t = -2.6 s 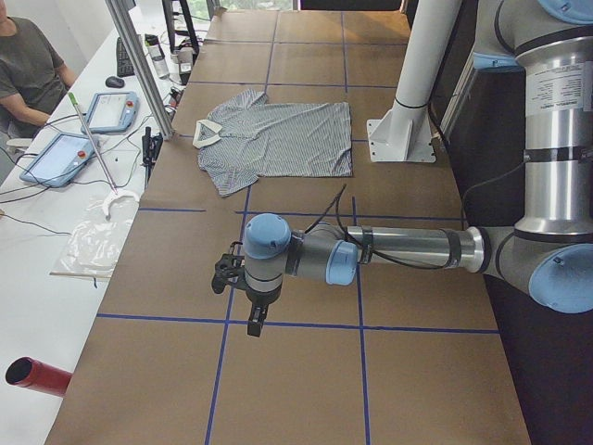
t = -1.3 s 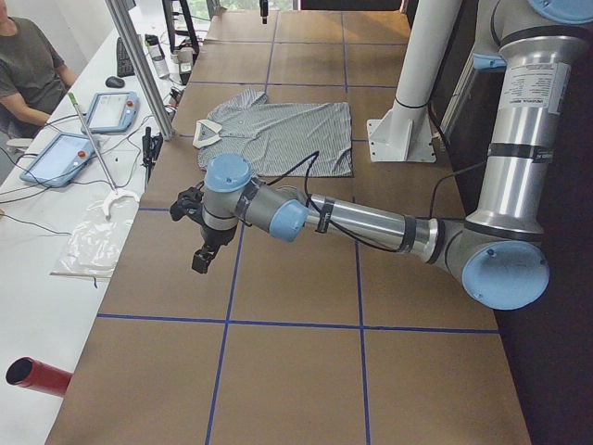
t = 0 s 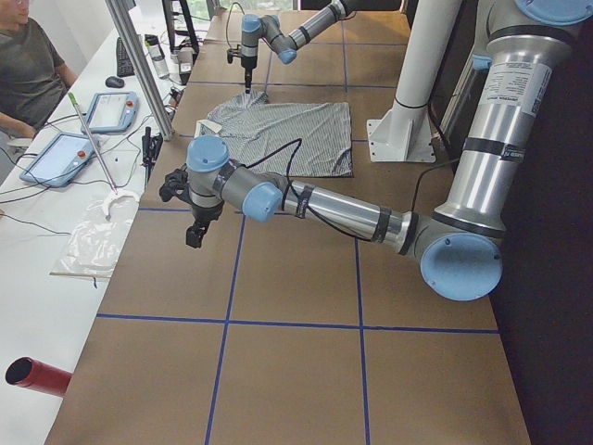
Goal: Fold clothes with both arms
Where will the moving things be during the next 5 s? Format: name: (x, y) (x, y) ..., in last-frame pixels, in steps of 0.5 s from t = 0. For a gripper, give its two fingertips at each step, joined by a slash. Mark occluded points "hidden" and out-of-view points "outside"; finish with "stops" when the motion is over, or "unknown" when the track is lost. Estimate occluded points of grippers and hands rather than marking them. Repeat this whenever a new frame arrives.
robot's left gripper: (198, 246)/(214, 221) (198, 246)/(214, 221) (197, 244)/(213, 219) (196, 244)/(213, 219) (196, 245)/(212, 220) (195, 244)/(211, 219) (196, 231)/(208, 206) (218, 201)/(221, 180) (225, 196)/(224, 177) (224, 198)/(223, 180) (225, 200)/(224, 185)
robot's right gripper: (249, 95)/(250, 86) (249, 95)/(250, 90) (248, 92)/(248, 92) (250, 93)/(250, 93) (239, 111)/(239, 111) (234, 120)/(233, 116) (232, 114)/(231, 103) (242, 94)/(242, 83) (256, 79)/(254, 70) stops

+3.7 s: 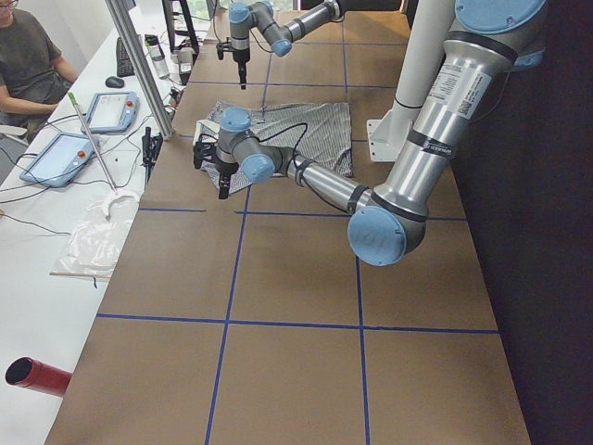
robot's left gripper: (224, 197)/(225, 177) (224, 196)/(223, 178) (225, 200)/(223, 182) (224, 197)/(224, 188) (225, 184)/(225, 183) (234, 155)/(234, 154) (231, 146)/(231, 145) (229, 142)/(228, 141) (236, 140)/(232, 124) (257, 139)/(253, 121) (274, 141)/(271, 123)
robot's right gripper: (248, 87)/(247, 76) (258, 77)/(256, 68) (258, 76)/(257, 68) (258, 76)/(257, 68) (258, 76)/(258, 68) (258, 76)/(257, 67) (258, 73)/(258, 64) (261, 73)/(259, 65) (262, 73)/(262, 66) (286, 84)/(288, 76) (323, 99)/(325, 91)

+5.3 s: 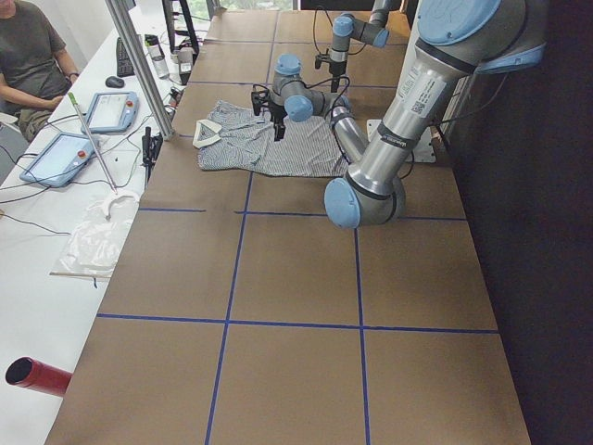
robot's left gripper: (276, 141)/(273, 123) (277, 139)/(274, 121) (277, 139)/(274, 121) (277, 138)/(274, 120) (277, 139)/(274, 121) (287, 147)/(282, 129) (327, 162)/(318, 147) (351, 173)/(340, 160) (355, 178)/(344, 166) (354, 178)/(347, 170) (350, 173)/(350, 173)
robot's right gripper: (334, 102)/(335, 93) (342, 106)/(344, 97) (349, 111)/(350, 101) (348, 110)/(349, 104) (347, 107)/(347, 107) (345, 104)/(345, 104) (343, 102)/(343, 102) stops

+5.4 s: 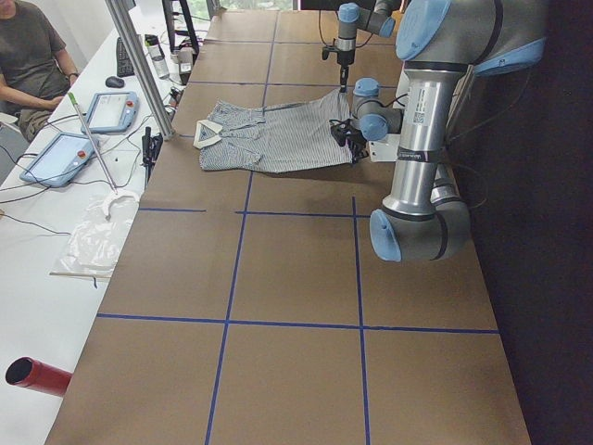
striped polo shirt: (278, 135) (291, 135) (290, 137) (279, 139) (270, 140) (263, 141) (261, 141) stops
robot's left gripper: (354, 163)/(354, 163) (374, 150)/(374, 150) (372, 142)/(371, 142) (329, 135)/(329, 135) (280, 141)/(280, 141) (243, 157)/(243, 156) (236, 164)/(236, 164) (234, 160)/(234, 160) (233, 162)/(230, 152) (236, 161)/(230, 142) (244, 151)/(237, 132)
robot's right gripper: (344, 94)/(344, 94) (359, 86)/(359, 86) (350, 84)/(350, 84) (303, 77)/(303, 77) (268, 78)/(268, 78) (244, 91)/(244, 91) (234, 95)/(234, 95) (232, 97)/(232, 97) (235, 102)/(236, 98) (254, 104)/(256, 97) (288, 105)/(290, 98)

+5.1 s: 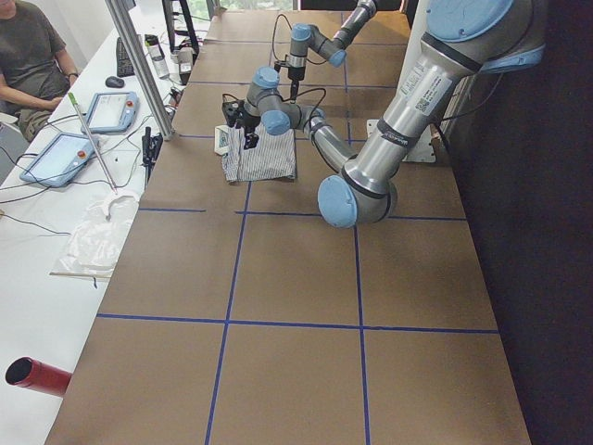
striped polo shirt: (258, 144) (258, 144) (259, 143) (260, 142) (264, 139) (282, 131) (300, 123) (313, 117) stops
robot's left gripper: (245, 150)/(238, 131) (246, 150)/(239, 131) (246, 153)/(239, 134) (246, 154)/(239, 135) (247, 151)/(239, 132) (251, 146)/(244, 127) (267, 141)/(260, 123) (308, 146)/(298, 131) (333, 155)/(321, 143) stops
robot's right gripper: (292, 108)/(294, 100) (291, 111)/(292, 104) (287, 114)/(288, 107) (288, 112)/(288, 112) (299, 103)/(299, 102) (338, 89)/(338, 89) (356, 87)/(355, 85) (339, 79)/(338, 74) (329, 76)/(329, 72) stops

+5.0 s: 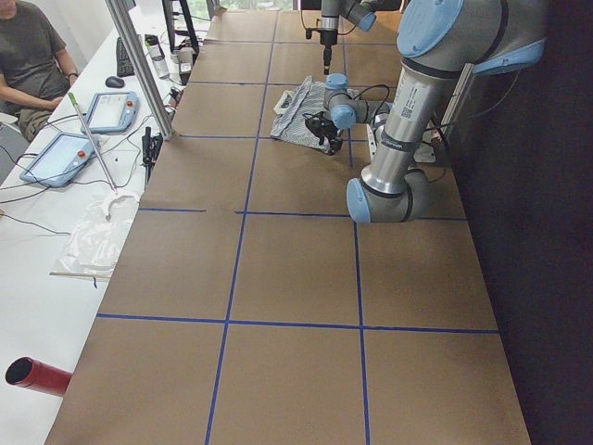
striped polo shirt: (313, 117) (313, 117) (309, 119) (297, 126) (285, 133) (275, 139) (273, 140) (271, 141) stops
robot's left gripper: (332, 155)/(322, 145) (328, 154)/(324, 150) (319, 151)/(319, 151) (282, 157)/(282, 157) (242, 152)/(242, 152) (216, 147)/(216, 147) (210, 149)/(208, 140) (213, 149)/(210, 131) (229, 150)/(226, 131) (234, 147)/(232, 129) (236, 147)/(234, 129)
robot's right gripper: (327, 76)/(327, 72) (327, 76)/(327, 72) (326, 76)/(327, 72) (326, 75)/(326, 71) (324, 74)/(325, 70) (323, 74)/(324, 71) (318, 79)/(318, 75) (304, 90)/(306, 83) (301, 110)/(303, 99) (306, 127)/(306, 113) (311, 127)/(309, 112)

